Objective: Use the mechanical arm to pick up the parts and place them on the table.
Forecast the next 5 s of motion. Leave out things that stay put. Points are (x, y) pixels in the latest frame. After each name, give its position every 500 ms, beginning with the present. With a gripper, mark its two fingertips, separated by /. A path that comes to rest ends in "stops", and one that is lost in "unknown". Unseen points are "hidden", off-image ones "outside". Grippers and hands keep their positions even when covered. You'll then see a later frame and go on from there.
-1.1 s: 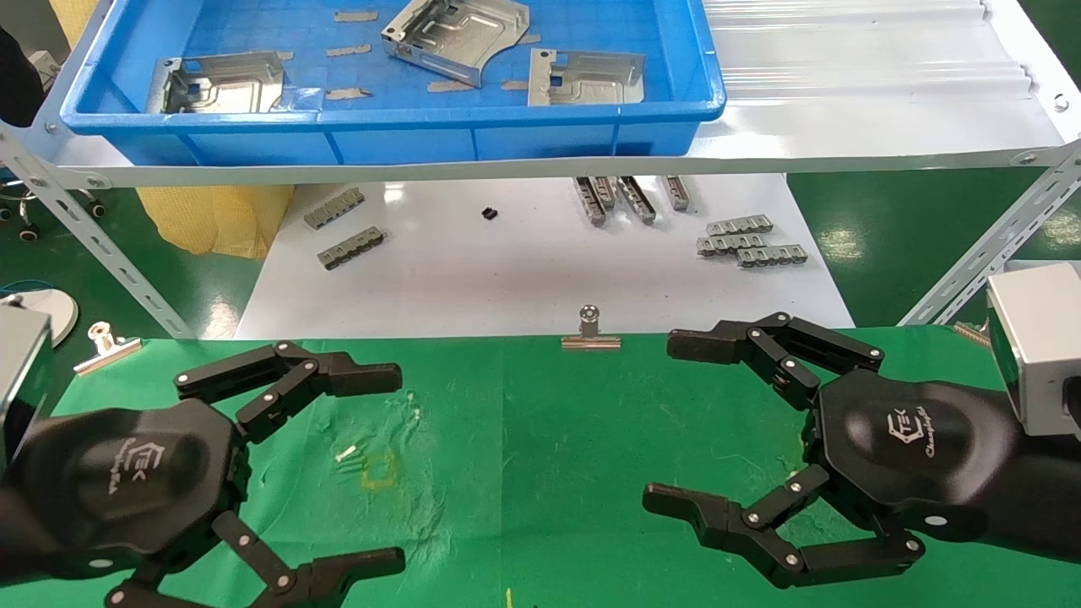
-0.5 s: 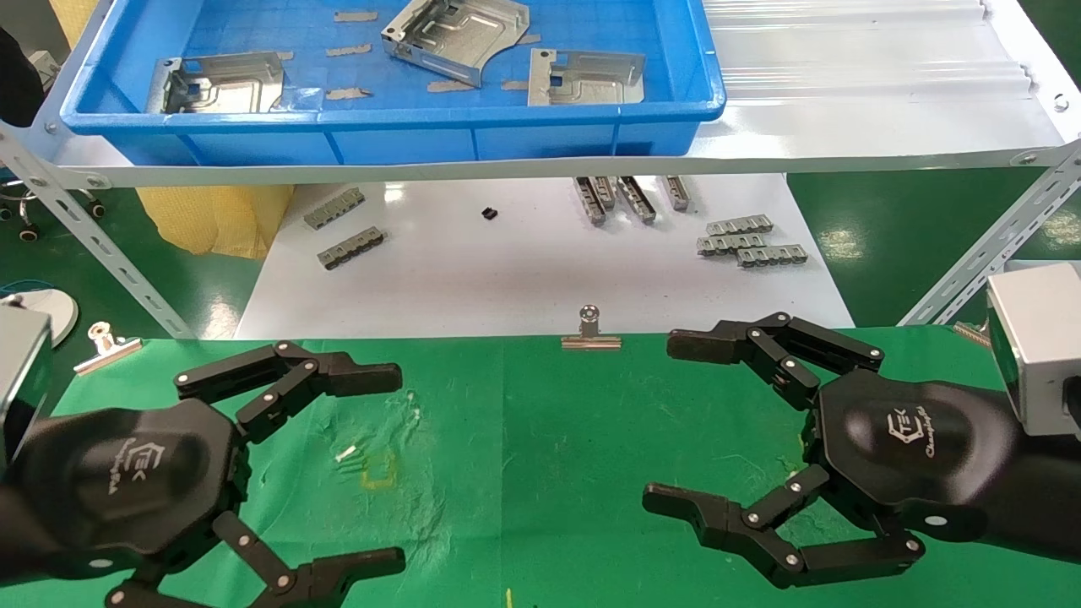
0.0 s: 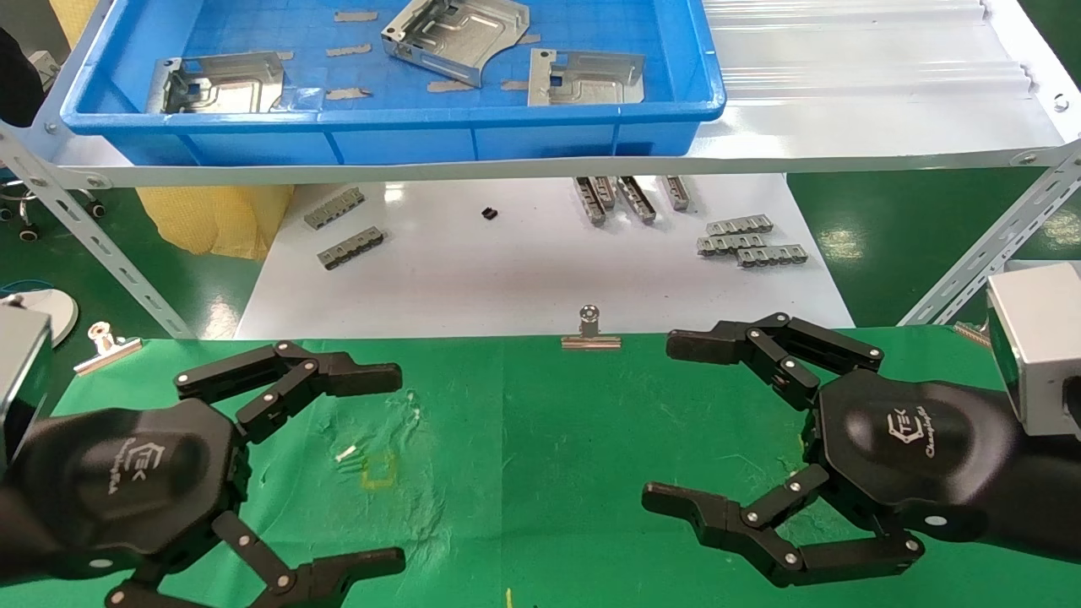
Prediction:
silver sheet metal bracket: (458, 37) (458, 37) (458, 37) (458, 37) (458, 37) (458, 37) (458, 37) (457, 37) (455, 35) (448, 2) (410, 46)
robot's left gripper: (399, 537)/(396, 386) (399, 537)/(396, 386) (399, 537)/(396, 386) (397, 481)/(388, 336) (425, 91)/(375, 15) outside (455, 6)/outside (449, 12)/outside outside outside outside
robot's right gripper: (654, 492)/(666, 340) (645, 476)/(657, 348) (632, 441)/(639, 372) (629, 414)/(631, 395) (629, 408)/(630, 400) (629, 408)/(630, 400) (629, 408)/(630, 400) (629, 409)/(630, 399) (630, 426)/(634, 383) (639, 464)/(650, 356) (652, 489)/(664, 341)

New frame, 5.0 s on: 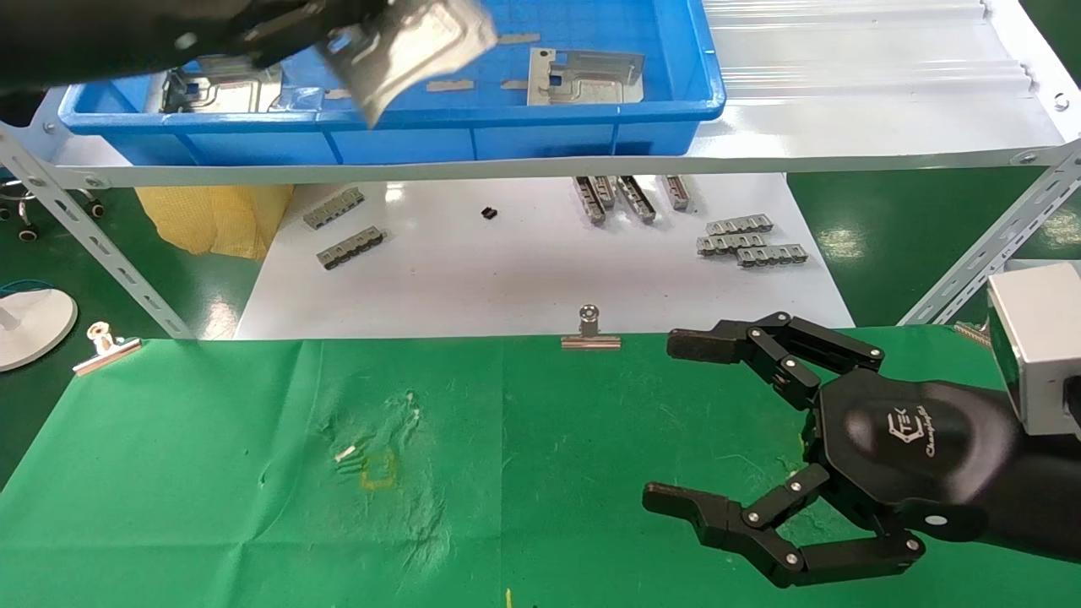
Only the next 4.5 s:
silver sheet metal bracket: (407, 49) (376, 273) (353, 454) (363, 463) stops
robot's left gripper: outside (342, 255)/(339, 242) (364, 400)/(364, 389) (372, 417)/(372, 405) (358, 411)/(354, 384) (350, 413)/(337, 357) (360, 408)/(341, 333) (372, 403)/(351, 317) (384, 426)/(366, 323) (397, 512)/(390, 371)

